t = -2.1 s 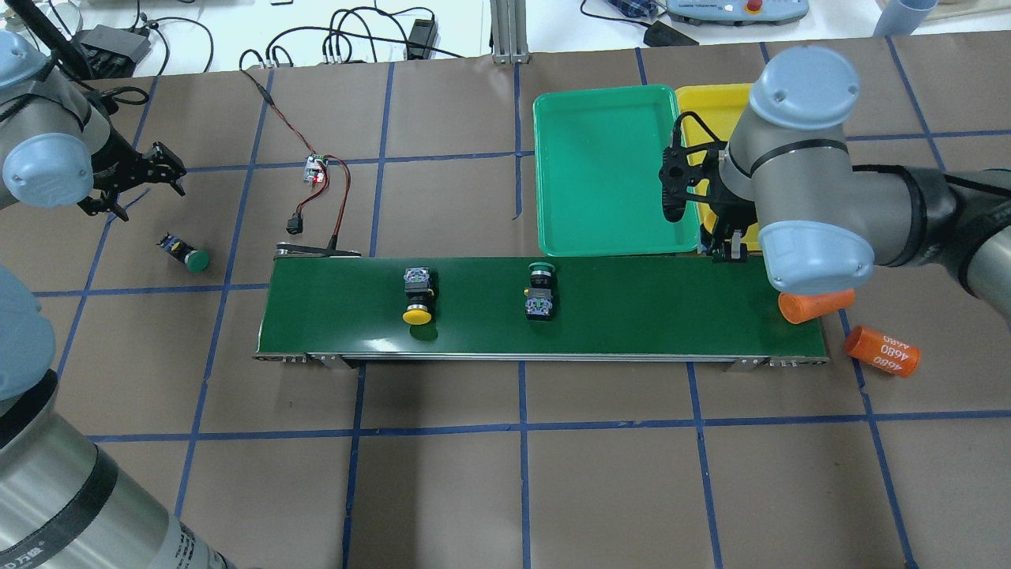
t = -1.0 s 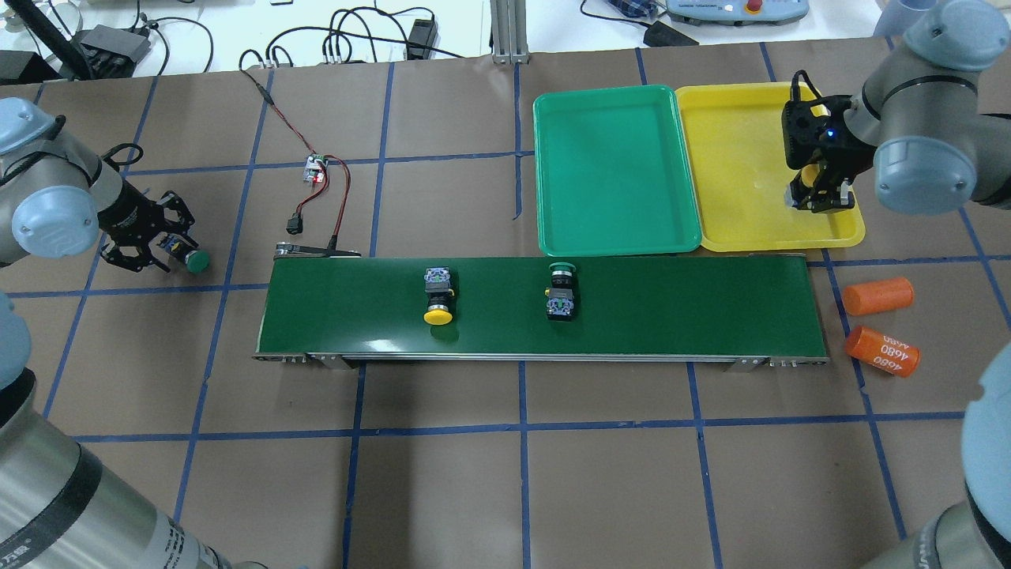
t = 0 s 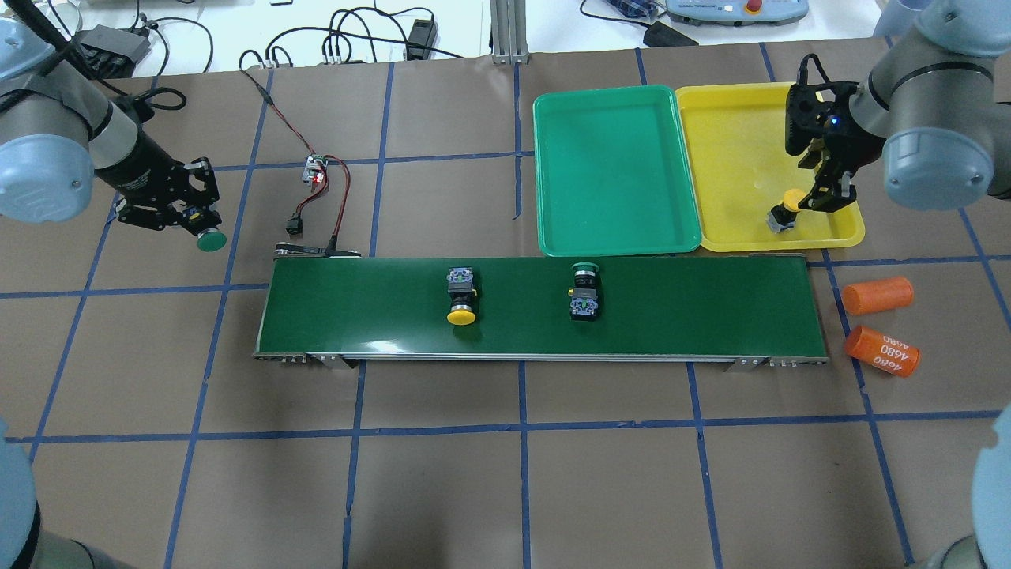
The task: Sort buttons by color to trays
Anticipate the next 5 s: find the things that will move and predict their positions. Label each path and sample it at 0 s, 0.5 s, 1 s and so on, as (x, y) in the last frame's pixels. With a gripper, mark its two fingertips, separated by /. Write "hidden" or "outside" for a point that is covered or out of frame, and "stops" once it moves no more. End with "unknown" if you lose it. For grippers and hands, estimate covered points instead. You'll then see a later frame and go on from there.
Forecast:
green push button: (202, 229) (287, 259) (314, 285) (328, 290) (342, 290) (355, 291) (366, 291) (378, 291) (389, 291) (401, 291) (412, 291)
yellow push button: (461, 296) (471, 296) (481, 296) (494, 296) (507, 296) (519, 296) (530, 296) (542, 296) (554, 296) (567, 296) (580, 296)
green push button: (584, 291) (595, 291) (605, 291) (617, 291) (630, 291) (642, 291) (655, 291) (668, 291) (680, 291) (691, 291) (698, 276)
robot's left gripper: (199, 231)/(218, 221) (287, 255)/(308, 252) (313, 284)/(333, 282) (309, 269)/(345, 265) (271, 217)/(338, 212) (257, 180)/(332, 175) (254, 184)/(330, 179) (253, 184)/(330, 177) (253, 183)/(330, 176) (241, 177)/(319, 173) (258, 175)/(334, 168)
robot's right gripper: (804, 205)/(804, 168) (770, 206)/(783, 170) (734, 220)/(753, 187) (720, 224)/(744, 195) (696, 226)/(734, 210) (690, 242)/(735, 240) (686, 279)/(732, 278) (675, 282)/(736, 284) (661, 291)/(721, 291) (663, 297)/(716, 295) (684, 290)/(710, 287)

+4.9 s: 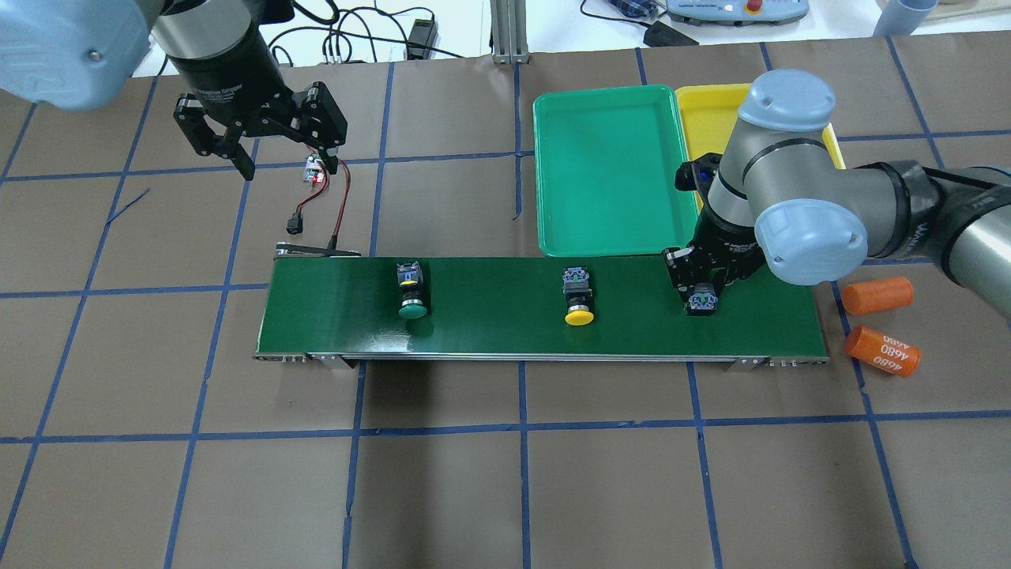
green push button: (411, 291) (422, 291) (433, 291) (444, 291) (459, 291) (472, 291) (483, 291) (496, 291) (505, 291) (518, 291) (532, 291)
yellow push button: (578, 296) (590, 296) (600, 296) (612, 296) (628, 296) (641, 296) (652, 296) (665, 296) (675, 296) (690, 279) (717, 216)
green push button: (700, 288) (688, 204) (672, 190) (658, 185) stops
robot's right gripper: (684, 295)/(710, 292) (676, 216)/(701, 213) (659, 174)/(682, 172) (645, 172)/(696, 168) (666, 212)/(724, 205) (674, 261)/(735, 253) (660, 276)/(722, 273) (643, 282)/(703, 277) (645, 289)/(697, 285) (666, 278)/(692, 275) (696, 200)/(721, 198)

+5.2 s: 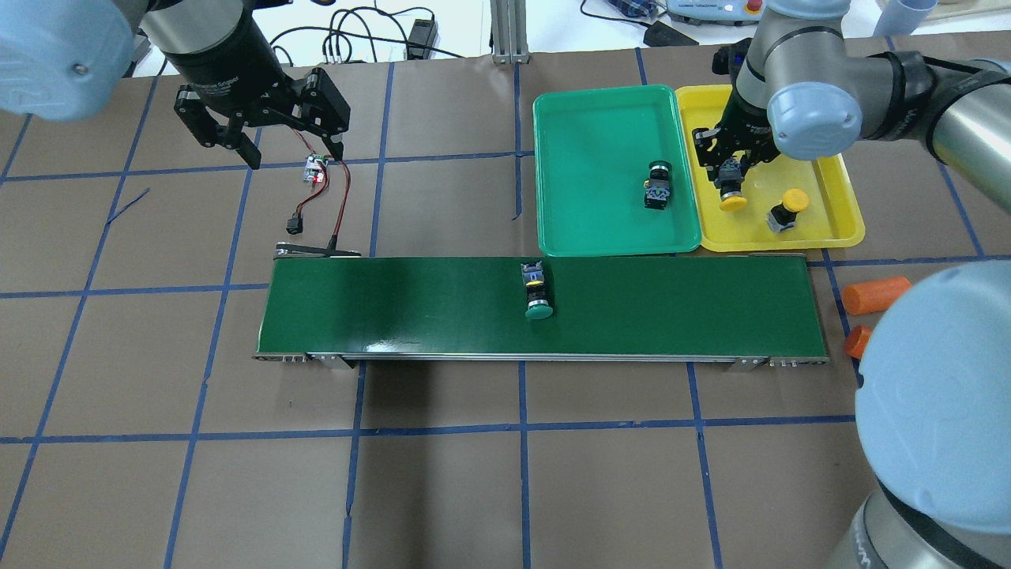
green push button: (537, 291) (543, 291) (559, 291) (570, 291) (582, 291) (593, 291) (606, 291) (617, 291) (629, 291) (642, 291) (653, 291)
robot's left gripper: (262, 163)/(337, 155) (249, 160)/(326, 154) (244, 154)/(321, 148) (242, 152)/(320, 145) (241, 153)/(319, 147) (224, 150)/(304, 147) stops
robot's right gripper: (712, 177)/(737, 176) (715, 172)/(752, 171) (710, 172)/(768, 170) (711, 234)/(773, 233) (693, 269)/(755, 269) (646, 263)/(708, 265) (636, 263)/(697, 264) (619, 270)/(681, 270) stops

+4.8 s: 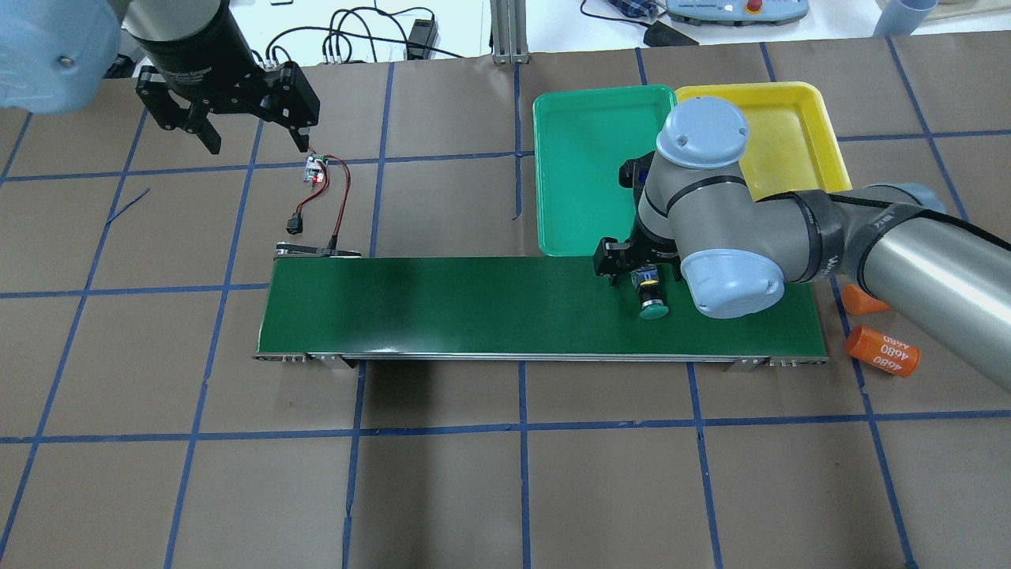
green push button: (649, 291) (657, 291) (664, 287) (653, 235) (621, 188) stops
robot's right gripper: (615, 278)/(673, 275) (629, 278)/(683, 271) (646, 276)/(668, 273) (631, 202)/(652, 200) (619, 165)/(643, 163) (613, 155)/(666, 150) (634, 135)/(704, 128) (645, 148)/(720, 140) (651, 147)/(728, 139) (658, 152)/(734, 144) (662, 160)/(738, 152)

